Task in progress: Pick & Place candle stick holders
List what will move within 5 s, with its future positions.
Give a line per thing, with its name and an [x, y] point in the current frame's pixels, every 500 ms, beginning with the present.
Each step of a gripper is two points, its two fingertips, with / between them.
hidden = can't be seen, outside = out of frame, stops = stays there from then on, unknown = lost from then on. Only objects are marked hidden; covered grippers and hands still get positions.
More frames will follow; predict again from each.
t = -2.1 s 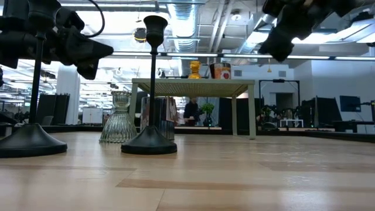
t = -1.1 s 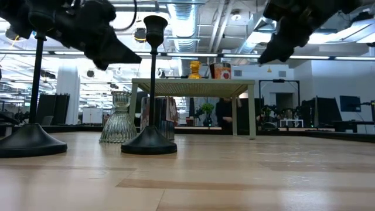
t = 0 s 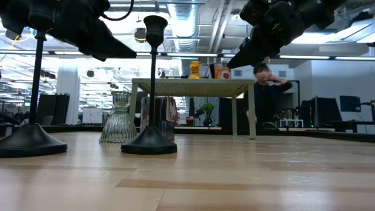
robot's left gripper: [134, 56]/[134, 56] [118, 69]/[118, 69] [115, 77]/[115, 77] [119, 51]/[119, 51] [119, 2]/[119, 1] [102, 16]/[102, 16] outside outside outside outside [32, 19]/[32, 7]
robot's right gripper: [230, 65]/[228, 66] [230, 64]/[228, 66] [230, 65]/[228, 66] [230, 65]/[228, 66] [229, 66]/[227, 67] [228, 72]/[227, 72] [230, 75]/[229, 75] [230, 75]/[230, 75] stops

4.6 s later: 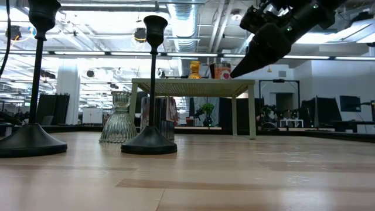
black metal candlestick holder: [35, 81] [36, 81] [37, 81] [37, 81] [38, 79] [52, 67] [96, 39] [130, 23] [146, 29] [154, 47] [156, 55]
robot's left gripper: outside [38, 18]/[38, 5] [41, 10]/outside [37, 19]/[39, 8] [38, 27]/[40, 20] [47, 23]/[47, 22] outside outside outside [146, 28]/[146, 27] [145, 34]/[146, 34]

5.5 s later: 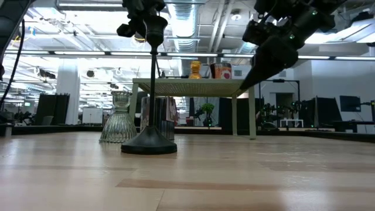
black metal candlestick holder: [159, 59] [160, 59] [162, 60] [163, 60] [168, 60] stops
robot's left gripper: [150, 42]/[151, 42] [151, 42]/[152, 41] [153, 42]/[155, 40] [154, 43]/[158, 40] [159, 41]/[162, 37] [161, 33]/[164, 30] outside outside outside outside outside
robot's right gripper: [241, 89]/[240, 89] [247, 85]/[245, 86] [248, 85]/[245, 86] [248, 85]/[245, 86] [248, 85]/[245, 86] [248, 85]/[245, 86] [239, 81]/[237, 82] [227, 66]/[226, 67] [228, 66]/[226, 68] [227, 67]/[226, 69] [225, 64]/[224, 65]

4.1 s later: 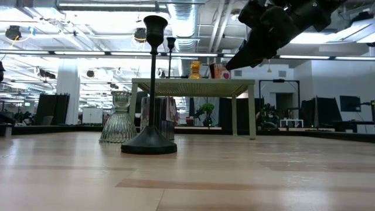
robot's left gripper: outside outside outside outside outside outside [114, 24]/[114, 24] [107, 33]/[107, 33] [91, 29]/[91, 29] [99, 33]/[99, 32] [103, 41]/[103, 40]
robot's right gripper: [227, 66]/[226, 68] [227, 66]/[225, 68] [223, 61]/[222, 62] [218, 53]/[217, 55] [215, 48]/[215, 48] [225, 38]/[225, 38] [231, 46]/[231, 46] [228, 49]/[228, 49] [226, 40]/[226, 40] [221, 14]/[221, 14] [196, 20]/[196, 20]

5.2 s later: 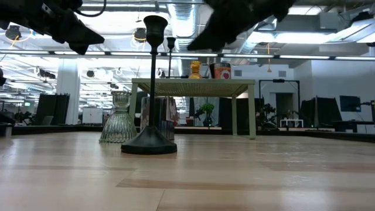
ribbed silver candle holder with tag: [158, 119] [158, 119] [158, 119] [158, 119] [161, 119] [169, 119] [190, 104] [193, 109] [197, 109] [199, 107] [202, 81]
robot's right gripper: [188, 47]/[188, 47] [179, 63]/[179, 64] [171, 84]/[168, 82] [169, 98]/[167, 95] [169, 99]/[168, 98] [170, 97]/[170, 97] [182, 68]/[182, 68] [193, 64]/[193, 63] [195, 64]/[195, 64] [195, 64]/[195, 64] [200, 40]/[200, 40]

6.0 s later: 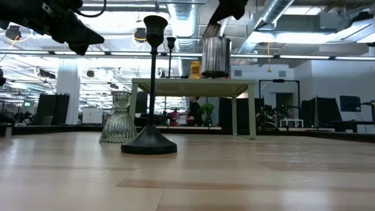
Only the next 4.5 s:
ribbed silver candle holder with tag: [216, 56] [221, 61] [224, 65] stops
robot's right gripper: [211, 21]/[211, 21] [215, 29]/[215, 29] [220, 37]/[220, 37] [220, 36]/[220, 36] [221, 36]/[222, 32] [221, 3]/[223, 1] [218, 3]/[218, 5] [205, 30]/[204, 31] [210, 34]/[210, 34] [211, 39]/[211, 39]

